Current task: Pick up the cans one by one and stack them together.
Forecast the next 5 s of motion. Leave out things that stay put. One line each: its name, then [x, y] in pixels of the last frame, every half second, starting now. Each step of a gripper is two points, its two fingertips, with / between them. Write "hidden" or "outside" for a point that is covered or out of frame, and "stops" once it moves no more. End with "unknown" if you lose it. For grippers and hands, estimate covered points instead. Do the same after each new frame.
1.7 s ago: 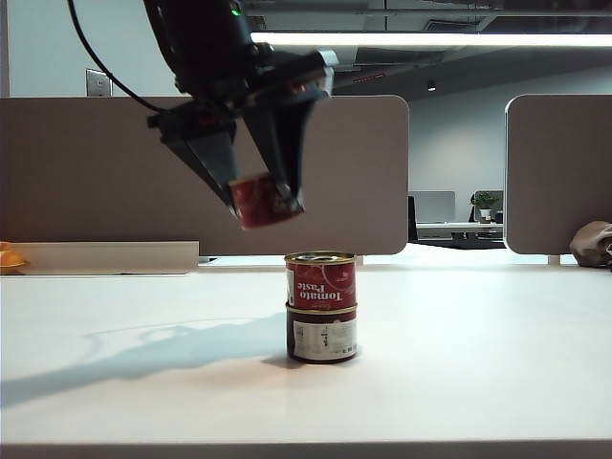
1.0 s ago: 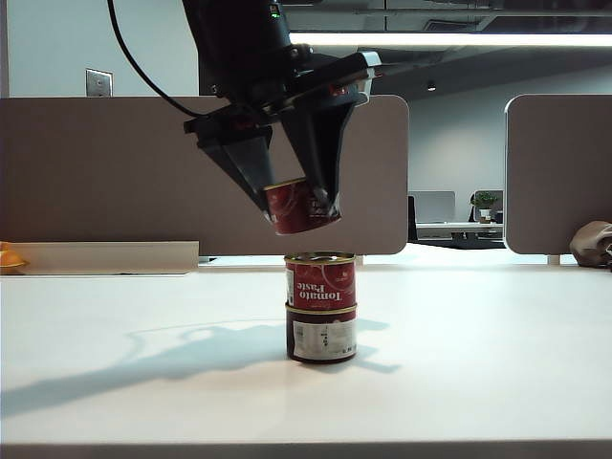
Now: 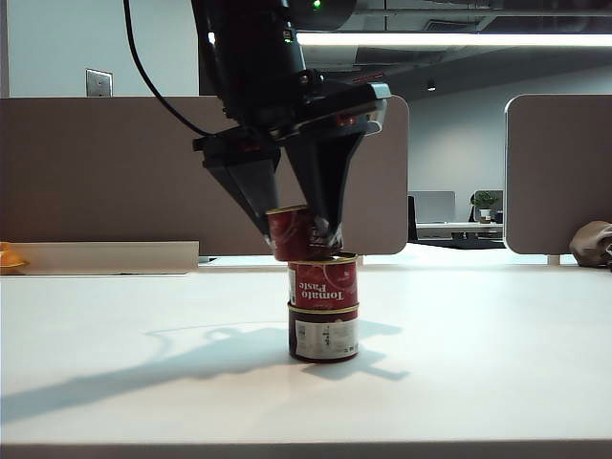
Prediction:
dark red tomato paste can: [304, 232] [319, 220] [323, 218] [319, 228] [324, 229] [326, 231] stops
robot's left gripper: [282, 242]/[329, 240] [297, 237]/[344, 233] [308, 220]/[354, 215] [297, 237]/[342, 236] [301, 236]/[351, 235] [298, 234]/[356, 232] [302, 228]/[363, 224] [341, 104]/[343, 103] outside outside outside

